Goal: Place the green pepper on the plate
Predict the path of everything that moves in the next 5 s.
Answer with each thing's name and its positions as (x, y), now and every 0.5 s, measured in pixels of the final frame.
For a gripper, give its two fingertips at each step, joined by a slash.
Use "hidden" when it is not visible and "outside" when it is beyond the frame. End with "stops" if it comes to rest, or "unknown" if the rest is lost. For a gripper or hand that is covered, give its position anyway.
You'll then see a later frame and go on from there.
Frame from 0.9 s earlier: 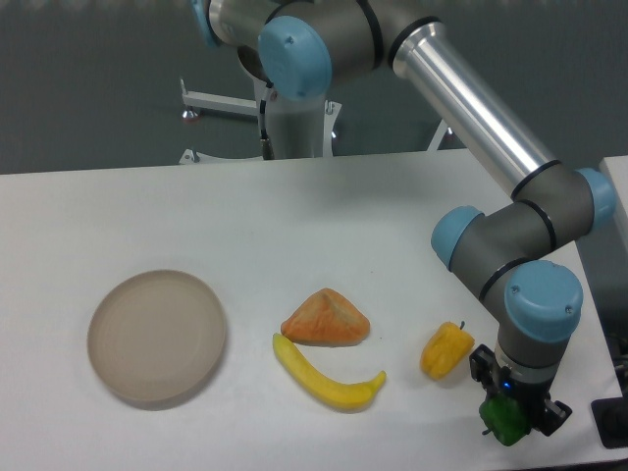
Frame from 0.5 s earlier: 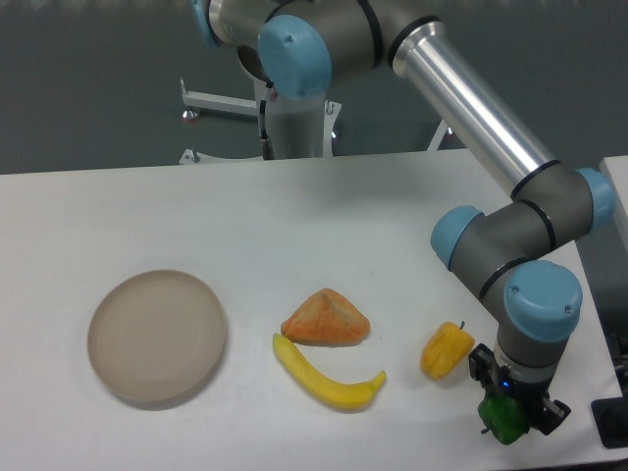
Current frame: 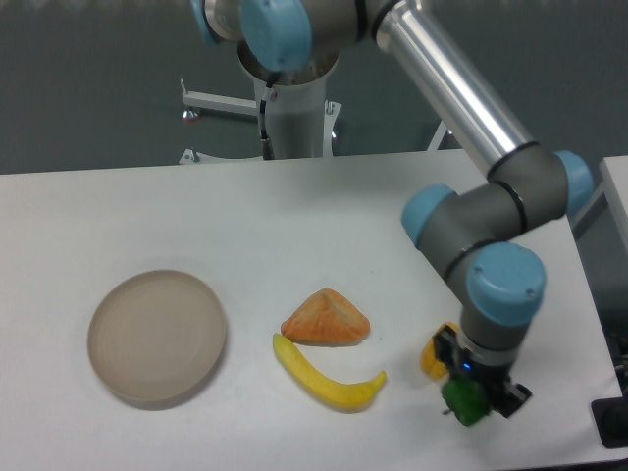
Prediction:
green pepper: (467, 398) (366, 357) (242, 340) (169, 330) (153, 333) (151, 333) (150, 335) stops
gripper: (493, 410)/(468, 389) (384, 364)/(358, 345) (261, 343)/(234, 328) (180, 332)/(153, 318) (170, 337)/(144, 325) (167, 336)/(142, 324) (166, 338)/(142, 326) (166, 341)/(141, 329) (169, 343)/(139, 328) (177, 345)/(130, 320) (243, 337)/(197, 307)

